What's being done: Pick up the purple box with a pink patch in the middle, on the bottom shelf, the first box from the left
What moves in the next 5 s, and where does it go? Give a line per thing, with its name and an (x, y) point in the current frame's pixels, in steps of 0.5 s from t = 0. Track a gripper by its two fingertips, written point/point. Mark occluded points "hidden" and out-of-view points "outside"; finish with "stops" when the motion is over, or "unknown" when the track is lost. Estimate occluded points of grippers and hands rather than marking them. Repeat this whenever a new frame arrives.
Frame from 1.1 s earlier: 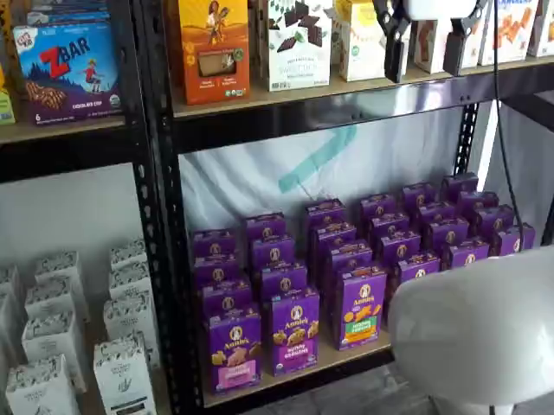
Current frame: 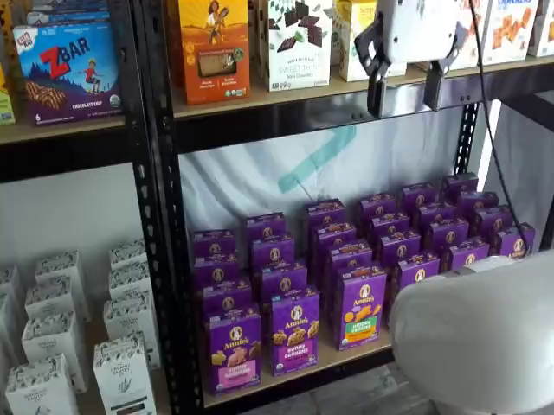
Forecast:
robot gripper: (377, 117)/(435, 111) (363, 154)/(419, 146) (353, 192)/(405, 183) (339, 231)/(386, 221) (318, 265)/(364, 255) (303, 289)/(348, 278) (292, 300)/(335, 290) (278, 307)/(321, 298) (266, 308)/(307, 300) (260, 309)/(300, 300) (258, 312)/(297, 304)

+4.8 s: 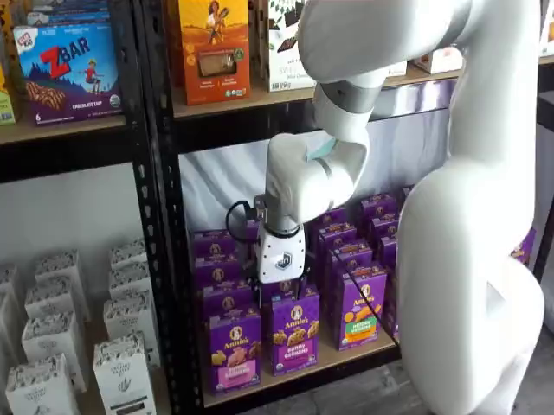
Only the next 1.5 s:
robot gripper: (259, 310)/(298, 301) (258, 315)/(296, 307) (254, 314)/(291, 306) (249, 312)/(287, 303)

